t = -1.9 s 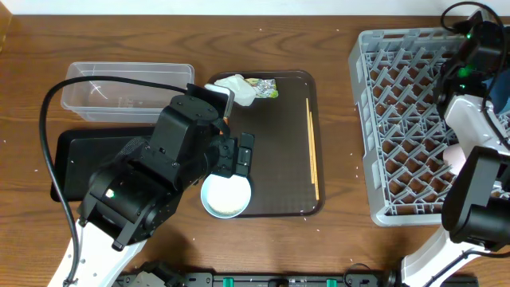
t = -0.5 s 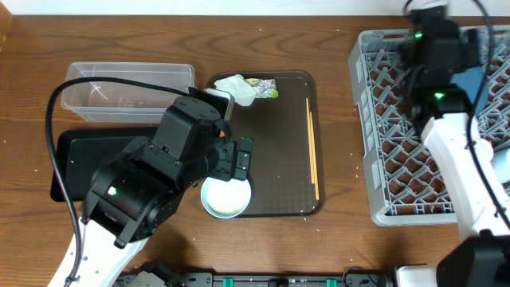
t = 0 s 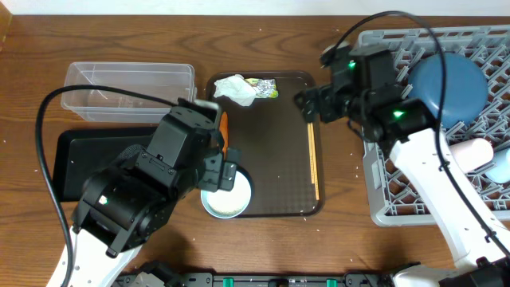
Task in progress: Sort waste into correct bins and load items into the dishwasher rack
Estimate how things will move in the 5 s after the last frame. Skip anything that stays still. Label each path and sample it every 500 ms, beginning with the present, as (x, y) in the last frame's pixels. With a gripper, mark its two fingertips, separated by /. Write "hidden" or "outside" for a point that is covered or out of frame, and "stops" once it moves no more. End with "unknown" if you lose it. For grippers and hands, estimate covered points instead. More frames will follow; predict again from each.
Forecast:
orange carrot: (224, 137) hidden hidden hidden hidden hidden hidden (124, 181) hidden hidden hidden
robot's left gripper: (179, 156)/(228, 155) (171, 163)/(213, 156) (210, 149)/(239, 145) (219, 151)/(235, 150) (210, 145)/(218, 143) (145, 151)/(153, 146) (126, 181)/(128, 173) (128, 195)/(137, 171) (167, 124)/(196, 112) (230, 86)/(257, 91) (238, 90)/(263, 95)
robot's right gripper: (297, 98)/(334, 85) (291, 117)/(328, 111) (292, 117)/(330, 116) (295, 119)/(332, 121) (296, 118)/(334, 120) (296, 116)/(334, 118) (296, 116)/(334, 118) (297, 117)/(334, 120) (307, 110)/(344, 118) (342, 112)/(377, 129) (332, 114)/(368, 130)

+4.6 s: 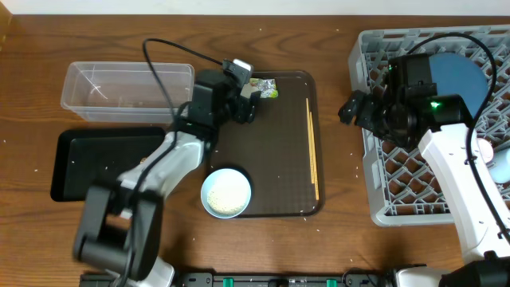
crumpled white napkin: (235, 89) (239, 85) (244, 81) (246, 79) hidden (161, 108) stops
yellow-green snack wrapper: (259, 88) (262, 91) (265, 93) (267, 94) (267, 94) (267, 94) hidden (269, 92) (267, 99) stops
robot's left gripper: (232, 88)/(259, 93) (238, 95)/(262, 100) (248, 96)/(249, 97) (197, 75)/(198, 75) (152, 83)/(183, 76) (227, 76)/(259, 85) (275, 94)/(300, 113) (283, 104)/(284, 104) (269, 80)/(270, 81) (243, 84)/(270, 96) (268, 104)/(290, 119)
robot's right gripper: (342, 112)/(378, 130) (328, 116)/(365, 131) (319, 125)/(355, 138) (319, 124)/(355, 137) (319, 124)/(355, 137) (322, 125)/(356, 144) (328, 133)/(363, 154) stops

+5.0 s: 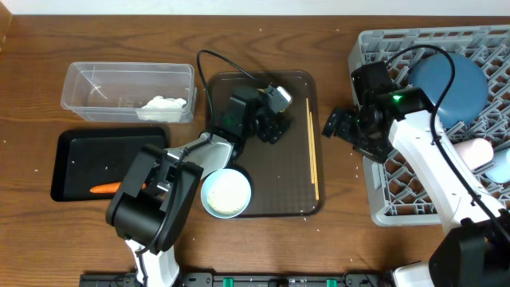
yellow-green snack wrapper: (267, 100) hidden hidden hidden hidden (160, 99) stops
robot's left gripper: (268, 104)/(290, 119) (278, 115)/(279, 115) (246, 84)/(247, 85) (179, 86)/(179, 86) (153, 76)/(191, 90) (156, 126)/(200, 132) (173, 185)/(205, 183) (176, 190)/(212, 186) (176, 189)/(212, 183) (178, 185)/(213, 178) (180, 189)/(215, 180)
robot's right gripper: (327, 133)/(362, 152) (325, 133)/(361, 152) (325, 133)/(360, 152) (325, 133)/(360, 152) (324, 133)/(360, 151) (322, 137)/(350, 142) (303, 140)/(315, 140) (303, 144)/(309, 144) (300, 142)/(306, 142) (297, 145)/(300, 144) (297, 145)/(302, 144)

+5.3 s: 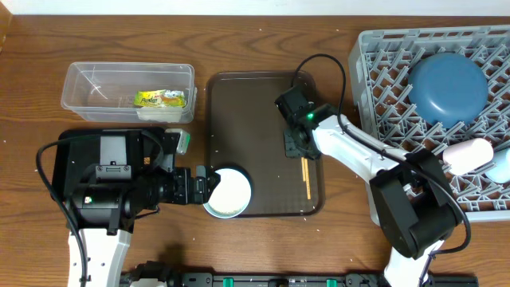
wooden chopstick: (302, 140) (301, 139) (300, 139) (297, 138) (291, 137) (290, 137) (290, 137) (290, 137) (290, 137) (292, 137) (312, 125)
wooden chopstick: (306, 155) (305, 155) (305, 155) (305, 155) (312, 155) (375, 122) (396, 106) (384, 115) (380, 121) stops
robot's right gripper: (299, 148)/(304, 148) (298, 150)/(306, 149) (302, 147)/(308, 147) (301, 149)/(305, 149) (307, 149)/(307, 149) (369, 106)/(369, 106) (397, 97)/(397, 97) (374, 100)/(386, 99) (293, 117)/(310, 114) (289, 141)/(296, 142) (303, 134)/(303, 134)

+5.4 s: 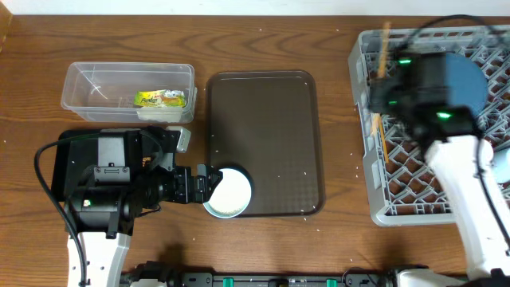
wooden chopstick: (381, 78) (385, 97) (384, 108) (382, 116) stops
light blue bowl: (226, 193) (226, 193) (226, 193) (226, 193) (226, 193) (226, 193) (226, 192) (228, 187) (208, 174) (164, 159) (145, 144)
white rice: (227, 195) (227, 195) (227, 195) (227, 195) (227, 195) (227, 195) (227, 195) (226, 194) hidden hidden (130, 162)
robot's left gripper: (187, 184)/(220, 175) (187, 183)/(220, 175) (187, 183)/(220, 175) (183, 190)/(216, 184) (177, 186)/(213, 178) (229, 195)/(261, 200) (246, 205)/(252, 206) (246, 204)/(247, 204) (234, 181)/(235, 181) (165, 159)/(166, 159) (136, 132)/(136, 132)
robot's right gripper: (383, 87)/(383, 87) (386, 106)/(386, 106) (363, 98)/(380, 97) (330, 100)/(349, 101) (330, 104)/(350, 106) (330, 104)/(350, 106) (331, 104)/(353, 107) stops

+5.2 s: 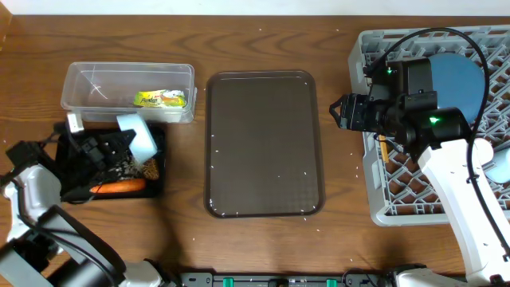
light blue bowl: (137, 138) (129, 149) (122, 157) (121, 158) (119, 160) (120, 160) (129, 155) (183, 136) (236, 150) (268, 161) (277, 161)
white rice: (130, 162) (121, 165) (115, 168) stops
robot's left gripper: (134, 134)/(134, 134) (115, 146)/(115, 146) (120, 152)/(119, 151) (118, 153)/(118, 153) (117, 155)/(117, 155) (115, 154)/(114, 154) (124, 149)/(124, 149) (207, 148)/(208, 148) (263, 172)/(264, 173) (277, 182)/(277, 183) (282, 192)/(282, 193)
robot's right gripper: (332, 108)/(354, 112) (331, 108)/(354, 111) (331, 107)/(354, 110) (331, 107)/(354, 110) (332, 109)/(354, 112) (332, 109)/(354, 112) (332, 109)/(354, 112) (331, 106)/(354, 110) (332, 110)/(355, 114) (326, 115)/(346, 117) (307, 126)/(327, 123)

